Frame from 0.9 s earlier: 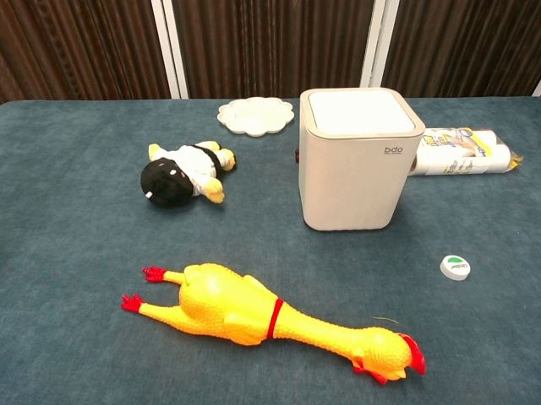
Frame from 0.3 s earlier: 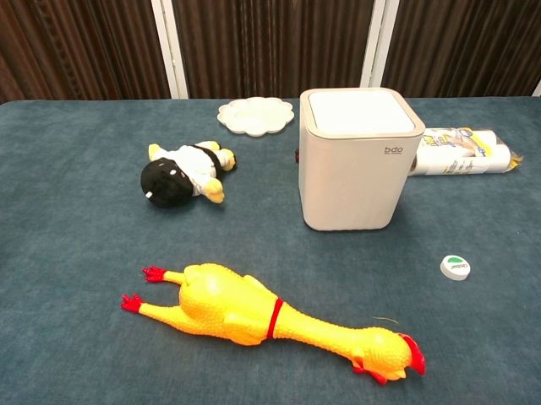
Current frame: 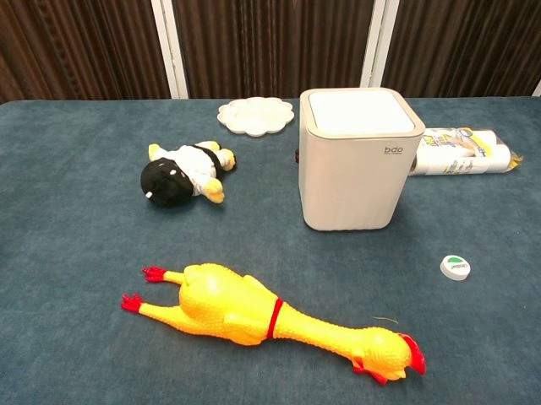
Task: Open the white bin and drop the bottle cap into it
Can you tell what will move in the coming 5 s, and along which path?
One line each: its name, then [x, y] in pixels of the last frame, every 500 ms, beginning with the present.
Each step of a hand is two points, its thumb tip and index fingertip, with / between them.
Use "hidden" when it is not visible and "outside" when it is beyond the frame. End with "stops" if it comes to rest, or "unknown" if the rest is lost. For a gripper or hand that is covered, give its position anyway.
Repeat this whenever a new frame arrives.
white bin lid: [361, 112] [361, 112] [361, 112] [361, 112] [361, 113] [366, 109] [357, 78] [354, 71] stops
black and silver robot hand: outside outside [502, 139]/[442, 94] [461, 152]/[406, 110] [444, 163]/[392, 118] [452, 158]/[400, 110] outside [539, 240]/[518, 182] [522, 268]/[490, 216] [499, 286]/[464, 241] [480, 282]/[452, 246]

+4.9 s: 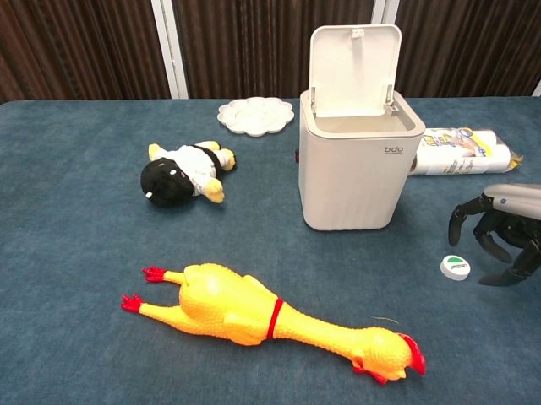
white and green bottle cap: [455, 267] [455, 267] [455, 267] [455, 267] [457, 268] [480, 208] [473, 111] [396, 93] hidden hidden hidden
black and silver robot hand: [481, 282]/[453, 244] [474, 285]/[449, 253] [471, 285]/[450, 255] [465, 283]/[449, 256] [462, 282]/[451, 257] [484, 224]/[478, 195] [475, 128]/[473, 95] [398, 107]/[397, 79] [409, 112]/[390, 29] outside outside

